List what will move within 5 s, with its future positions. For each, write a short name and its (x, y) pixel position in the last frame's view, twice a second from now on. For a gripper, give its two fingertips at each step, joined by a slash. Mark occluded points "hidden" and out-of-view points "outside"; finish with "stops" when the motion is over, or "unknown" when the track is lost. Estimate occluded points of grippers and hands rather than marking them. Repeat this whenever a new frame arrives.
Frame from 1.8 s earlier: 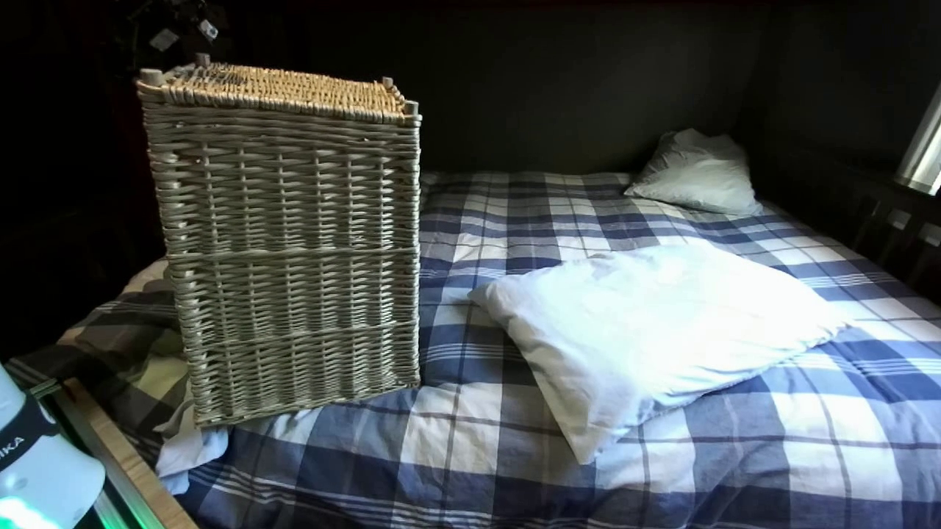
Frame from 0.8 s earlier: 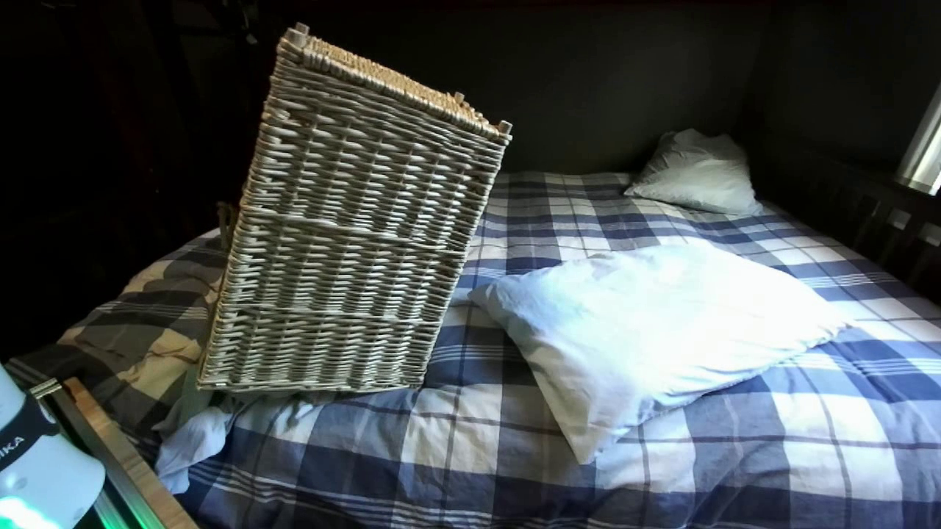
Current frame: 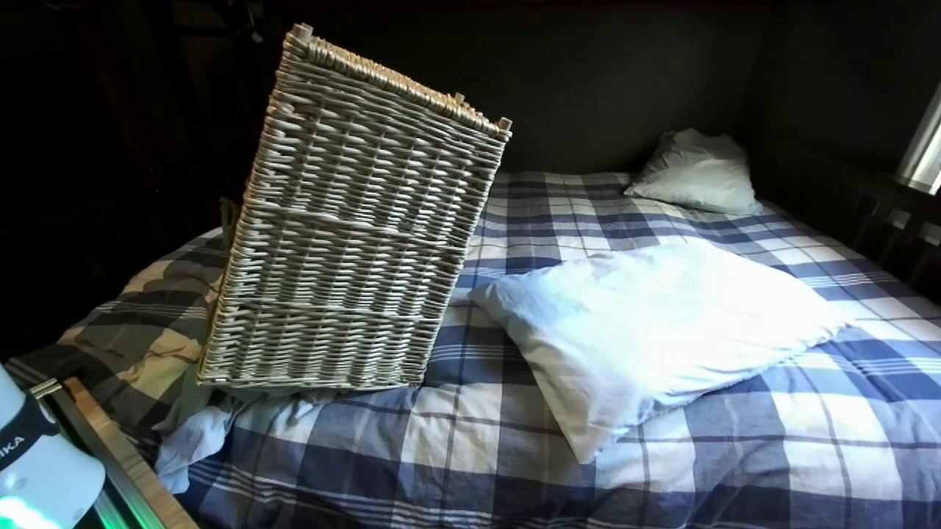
wicker laundry basket: (348, 223) (375, 216) (426, 227) (479, 238) (503, 244) stops
off-white sheet: hidden (304, 264) (320, 261) (337, 257) (345, 256) stops
gripper: outside/(287, 47) outside/(367, 30) outside/(450, 44) (511, 6)/(475, 51) (387, 30)/(347, 63) (349, 108)/(309, 130) (358, 164)/(327, 176) (322, 194)/(291, 200) (252, 262)/(230, 251) (282, 290)/(270, 277) (347, 270)/(338, 259)

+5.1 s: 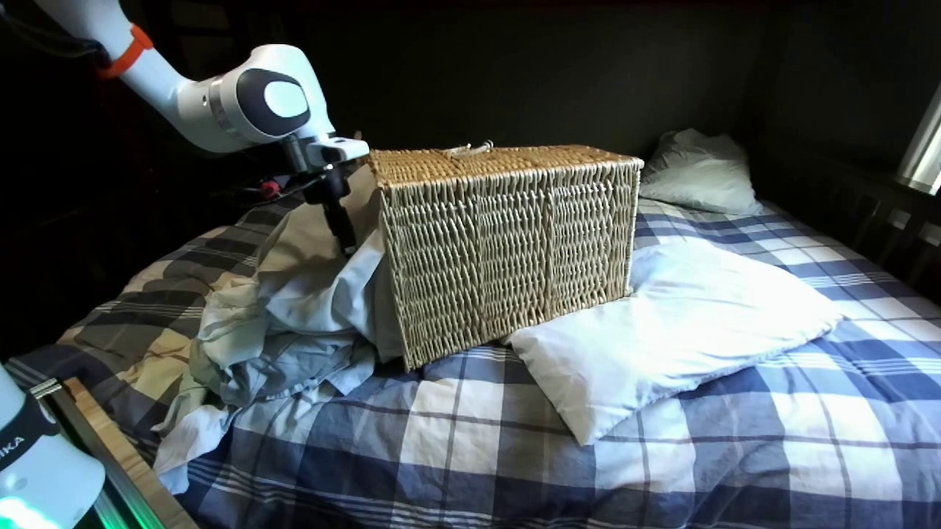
off-white sheet: (350, 257) (359, 260) (370, 258) stops
gripper: (354, 266)/(346, 255) (394, 248)/(387, 244) (423, 243)/(411, 243) (441, 227)/(428, 228) (423, 232)/(408, 239) (349, 239)/(332, 253) (300, 146)/(293, 189) (321, 98)/(316, 154) (325, 95)/(321, 151) (366, 121)/(353, 169) (397, 134)/(384, 173)

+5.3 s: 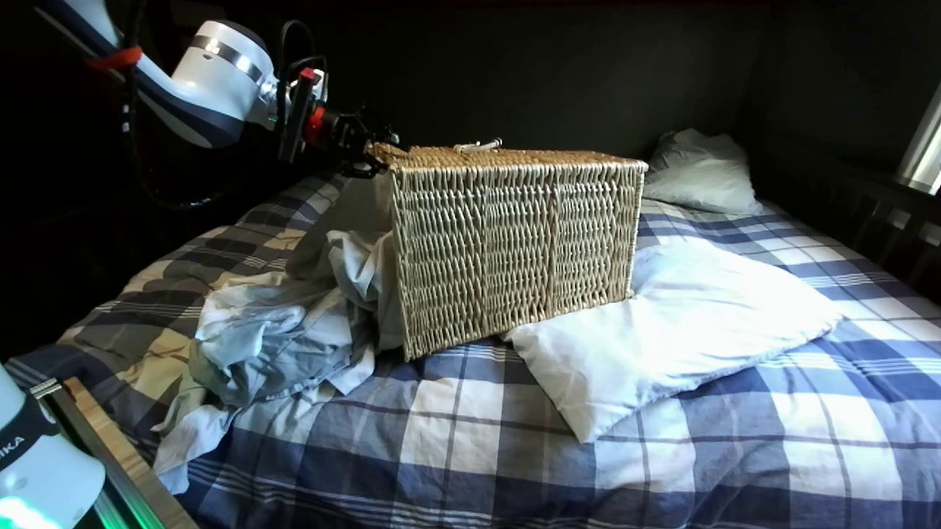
wicker laundry basket: (509, 242) (496, 232) (459, 214) (389, 190) (356, 175) (361, 167) (369, 166) (373, 172) (366, 170) (361, 171) (356, 171)
crumpled pale blue laundry: (265, 359) (261, 358) (245, 354) (240, 353) (245, 353) stops
off-white sheet: (369, 254) (359, 238) (322, 204) (266, 135) (255, 91) (280, 79) (300, 75) (305, 78) (298, 76) (295, 78) (290, 76)
gripper: (408, 149)/(400, 171) (409, 147)/(406, 155) (383, 99)/(379, 107) (355, 44)/(350, 52) (329, 19)/(324, 24) (354, 11)/(349, 17) (374, 38)/(368, 42) (388, 44)/(381, 47) (382, 42)/(376, 45) (382, 51)/(375, 54) (383, 44)/(376, 45)

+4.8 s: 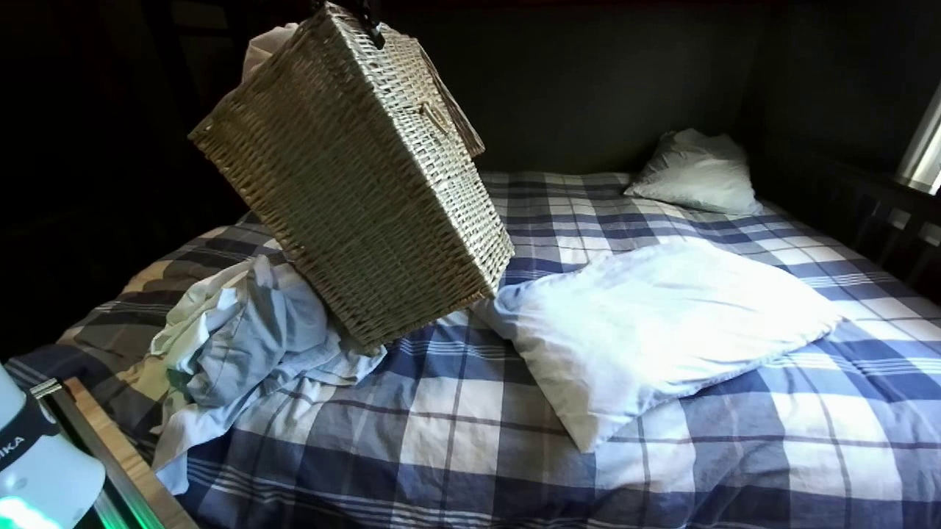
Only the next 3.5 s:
wicker laundry basket: (359, 172) (351, 170) (344, 168) (361, 181) (377, 191) (382, 195) stops
off-white sheet: (293, 79) (285, 72) (277, 64) (305, 69) (325, 94) (332, 103) stops
gripper: (381, 46)/(373, 48) (382, 43)/(373, 43) (393, 48)/(385, 47) (433, 78)/(425, 76) (465, 72)/(445, 63) (481, 11)/(438, 3) (392, 22)/(348, 30) (278, 61)/(234, 66)

